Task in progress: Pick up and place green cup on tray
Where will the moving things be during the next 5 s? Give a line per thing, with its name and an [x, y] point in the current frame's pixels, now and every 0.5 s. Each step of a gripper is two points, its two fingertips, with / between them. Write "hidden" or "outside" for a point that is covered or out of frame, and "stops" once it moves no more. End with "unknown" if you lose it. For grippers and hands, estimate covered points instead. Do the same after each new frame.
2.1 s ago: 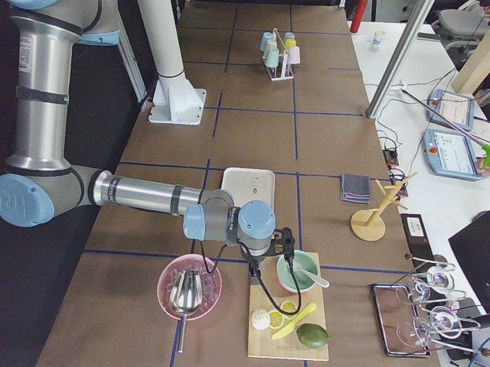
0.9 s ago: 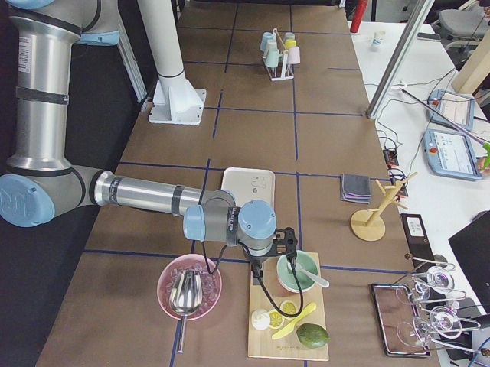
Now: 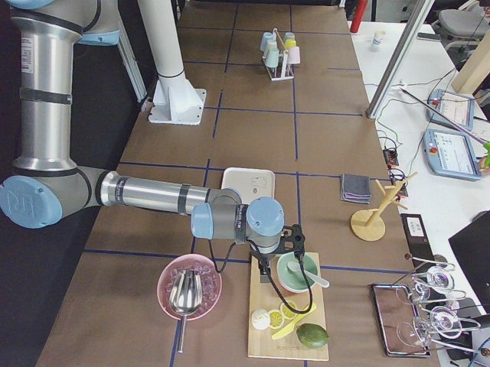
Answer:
robot's right gripper: [263, 247]/[265, 275] [264, 243]/[264, 271] [259, 230]/[259, 257] [253, 219]/[251, 244] [248, 221]/[246, 244] [245, 222]/[242, 243] [244, 220]/[241, 241] [243, 224]/[241, 241] [243, 226]/[240, 241] [242, 232]/[241, 236] [243, 229]/[243, 230]

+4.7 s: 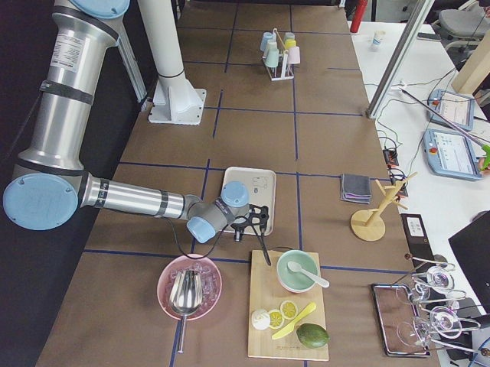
cream rectangular tray: [248, 200] [254, 187] [260, 174] [276, 140] [276, 116] [263, 105] [260, 104] [260, 105] [259, 106] stops
robot's right gripper: [242, 232]/[242, 233] [244, 225]/[244, 226] [253, 211]/[253, 212] [274, 173]/[274, 175] [268, 137]/[268, 138] [257, 124]/[257, 125] [256, 121]/[256, 122] [257, 122]/[257, 123] [262, 112]/[261, 124] [275, 110]/[274, 126] [287, 127]/[290, 143]

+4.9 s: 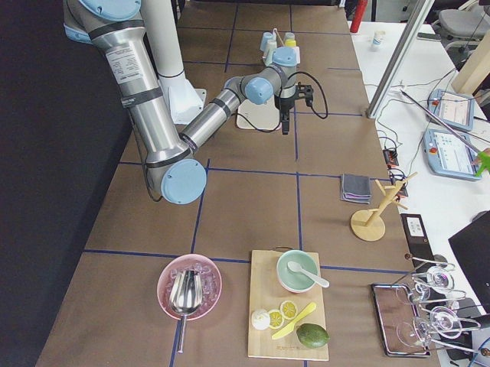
robot's left gripper: outside outside outside outside/[270, 2] [280, 1]/[267, 10] [274, 17]/[262, 19] [274, 33]/[265, 29] [273, 43]/[265, 36] [273, 54]/[265, 46] [274, 60]/[268, 52] [277, 61]/[270, 53]
robot's right gripper: [285, 121]/[287, 137] [288, 144]/[293, 161] [282, 165]/[287, 185] [279, 172]/[285, 193] [279, 174]/[285, 194] [277, 176]/[282, 198] stops

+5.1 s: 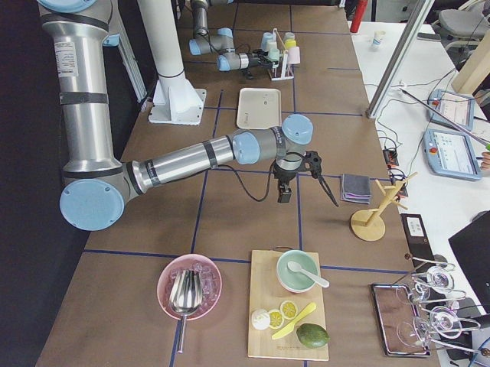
green cup: [272, 58] [273, 58] [273, 57] [274, 56] [275, 54] [276, 53] [276, 52] [276, 51] [275, 50] [274, 45] [272, 39]
robot's left gripper: [277, 62]/[271, 53] [278, 64]/[272, 55] [281, 62]/[274, 53] [281, 60]/[276, 53] [284, 57]/[278, 51] [284, 55]/[279, 50] [284, 55]/[279, 49] [283, 55]/[278, 50] [282, 51]/[277, 46] [282, 44]/[276, 39] [282, 28]/[276, 26]

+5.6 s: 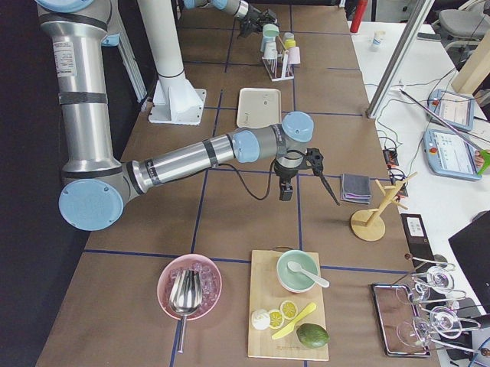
green cup: [270, 32] [270, 47] [270, 62] [269, 72] [268, 81] [267, 89] [266, 93] [266, 95] [266, 97] stops
robot's left gripper: [278, 27]/[270, 34] [275, 43]/[267, 53] [278, 64]/[269, 73] [275, 79]/[268, 86] [272, 89]/[265, 95] [272, 94]/[265, 100] [273, 97]/[266, 103] [272, 99]/[265, 106] stops

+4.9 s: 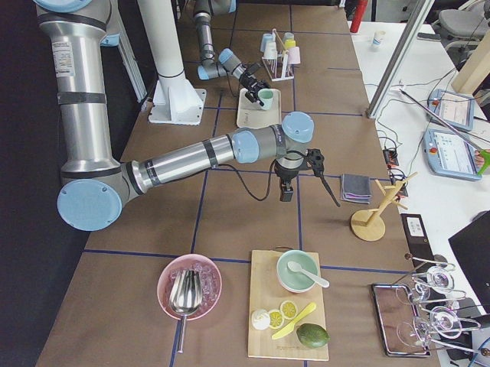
robot's left gripper: [272, 98]/[263, 106] [272, 97]/[261, 106] [273, 94]/[262, 103] [281, 80]/[270, 90] [299, 63]/[288, 73] [316, 33]/[308, 40] outside/[308, 4] outside outside outside outside
robot's right gripper: [280, 177]/[283, 199] [280, 177]/[283, 199] [280, 177]/[283, 199] [281, 176]/[284, 199] [284, 175]/[287, 197] [286, 175]/[290, 198] [287, 175]/[290, 198] [290, 189]/[293, 214] [281, 224]/[285, 252] [278, 234]/[281, 263] [278, 234]/[282, 263]

